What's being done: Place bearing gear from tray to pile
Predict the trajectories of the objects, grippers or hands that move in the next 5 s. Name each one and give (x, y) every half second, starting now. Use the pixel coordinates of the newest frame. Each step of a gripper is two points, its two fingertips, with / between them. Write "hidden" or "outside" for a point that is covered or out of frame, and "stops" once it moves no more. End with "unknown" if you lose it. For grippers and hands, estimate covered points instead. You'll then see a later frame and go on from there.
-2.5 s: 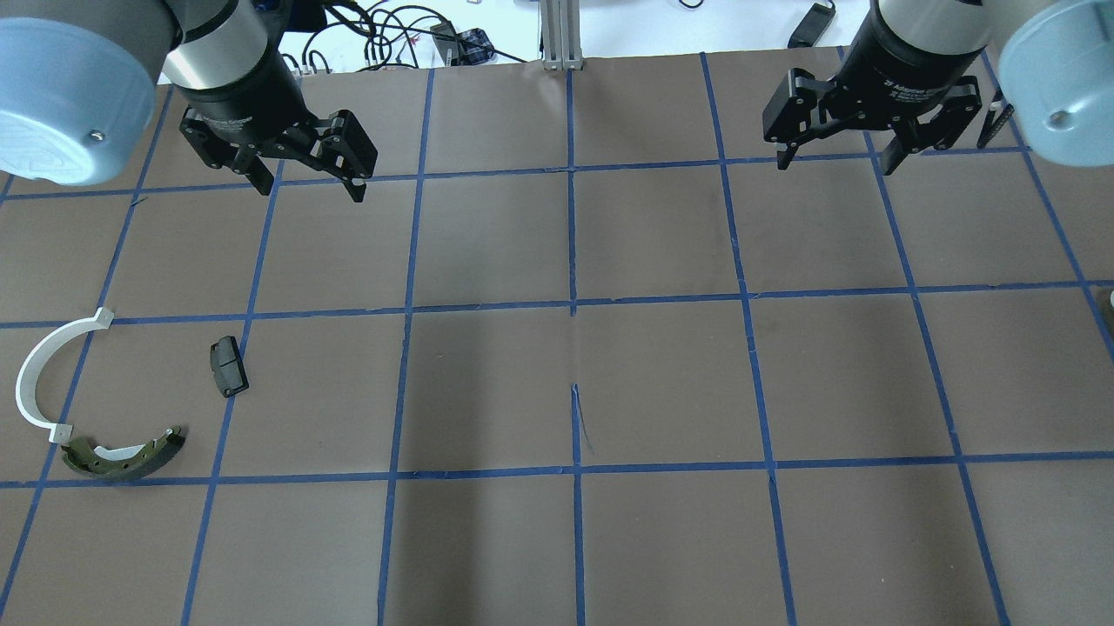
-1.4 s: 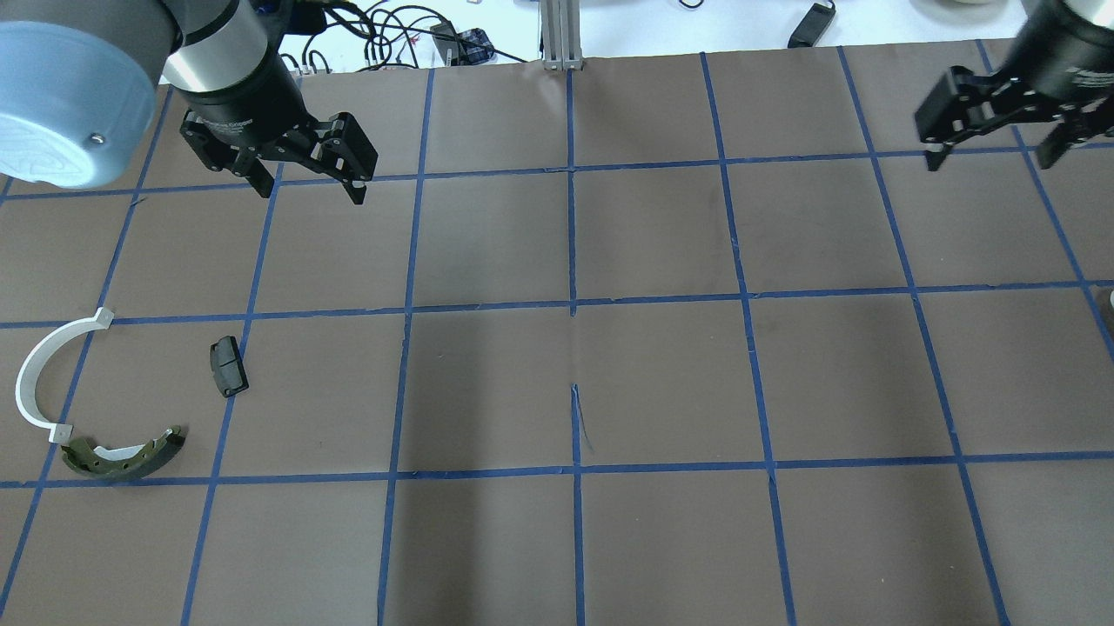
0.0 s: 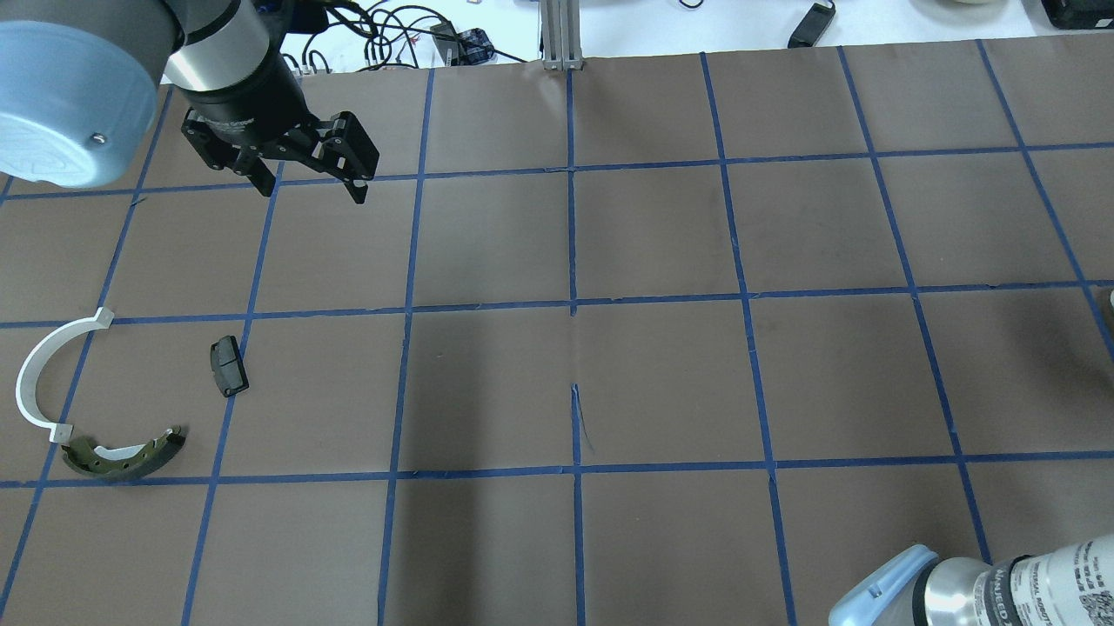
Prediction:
small black bearing gear: hidden hidden hidden hidden hidden hidden hidden (912, 294) (707, 270) (576, 294) (564, 304)
robot's right gripper: outside outside outside outside outside outside outside (927, 293)/(942, 295) (701, 264)/(712, 270) (578, 289)/(586, 295) (557, 294)/(576, 310)

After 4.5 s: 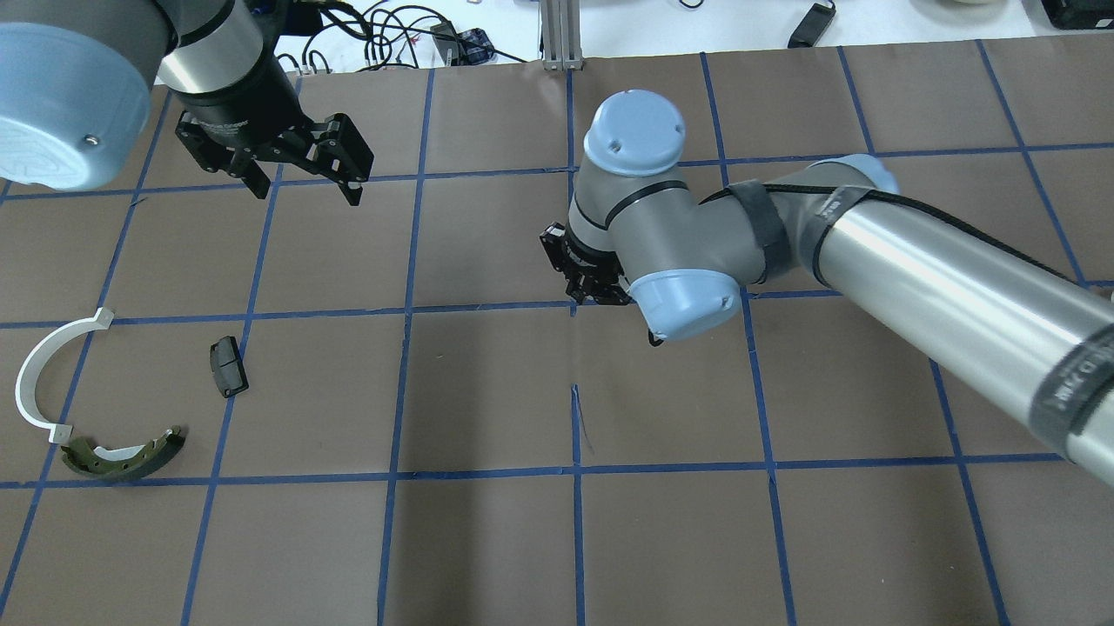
small black bearing gear: (576, 294) (564, 304) (554, 313) (554, 313) (554, 313) (554, 313) (554, 313) (554, 310) (489, 277) (341, 261) (265, 300)
robot's left gripper: (270, 192)/(355, 198) (270, 194)/(355, 199) (297, 203)/(380, 204) (441, 230)/(513, 226) (516, 277)/(580, 272) (527, 303)/(585, 295) (528, 313)/(575, 310) (546, 301)/(560, 301) (483, 268)/(497, 268) (317, 255)/(331, 258) (190, 303)/(202, 306)
robot's right gripper: (578, 289)/(586, 295) (557, 294)/(576, 310) (598, 250)/(658, 281) (785, 228)/(872, 246) (1028, 239)/outside outside outside outside outside outside outside

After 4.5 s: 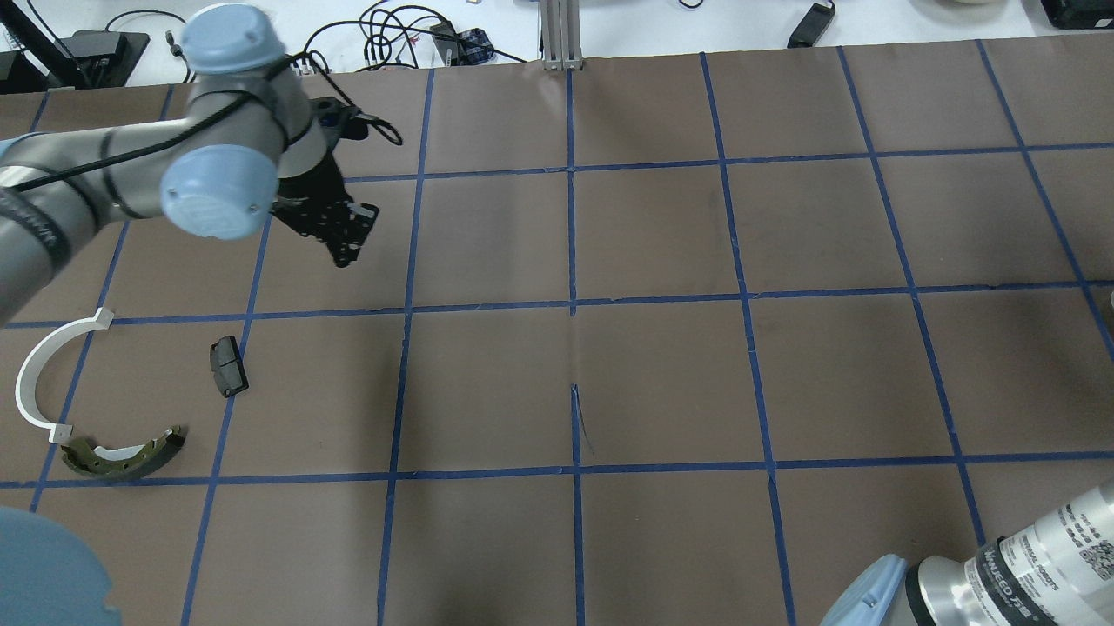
small black bearing gear: (341, 261) (265, 300) (188, 339) (178, 347) stops
small black bearing gear: hidden hidden hidden hidden (1041, 230) (831, 216) (634, 266) (578, 289) (572, 296) (567, 304) (566, 306)
robot's left gripper: (317, 255)/(331, 258) (190, 303)/(202, 306) (173, 336)/(185, 339) (152, 327)/(185, 334) (124, 318)/(177, 325) (114, 309)/(170, 316) (106, 301)/(164, 309) (101, 294)/(165, 303) (175, 266)/(240, 273) (274, 268)/(341, 269) (421, 293)/(487, 279)
robot's right gripper: outside outside outside outside (980, 224)/(1005, 227) (731, 214)/(751, 221) (597, 265)/(613, 272) (566, 290)/(581, 297) (551, 265)/(597, 287) (592, 193)/(659, 217) (685, 161)/(768, 176)

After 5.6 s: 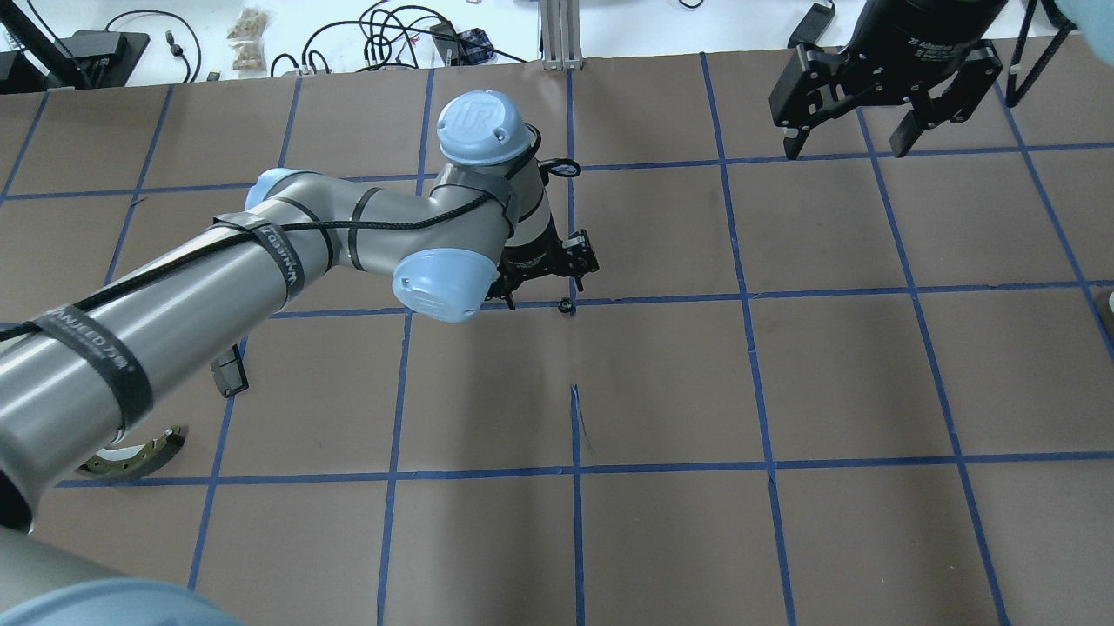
small black bearing gear: (566, 306) (566, 306) (566, 305) (566, 297) (470, 250) (293, 263) (152, 312) (117, 334) (151, 327) (161, 327) (165, 332)
robot's left gripper: (513, 303)/(575, 286) (527, 315)/(583, 303) (543, 306)/(583, 299) (556, 300)/(571, 297) (476, 254)/(492, 251) (289, 257)/(305, 256) (138, 319)/(153, 318) (95, 343)/(111, 344) (154, 325)/(169, 325) (163, 328)/(177, 328) (160, 332)/(174, 332)
robot's right gripper: (792, 153)/(891, 152) (788, 179)/(883, 176) (787, 169)/(882, 169) (789, 174)/(886, 183) stops

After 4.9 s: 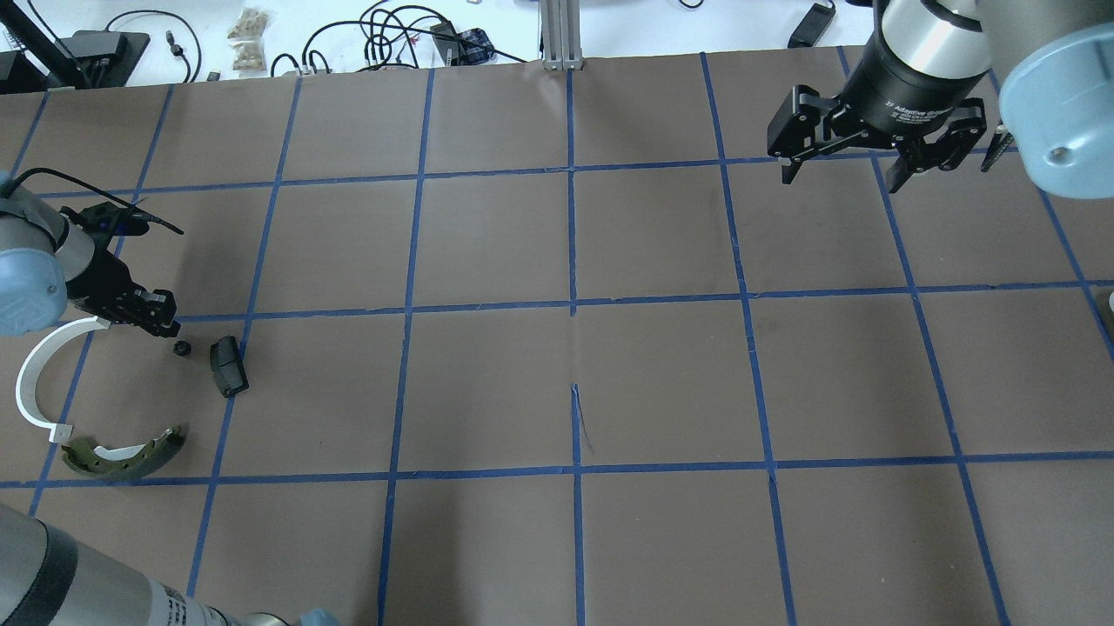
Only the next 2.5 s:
robot's left gripper: (162, 331)/(175, 331) (154, 338)/(169, 338) (139, 296)/(185, 298) (193, 196)/(255, 196) (293, 166)/(375, 168) (304, 170)/(389, 173)

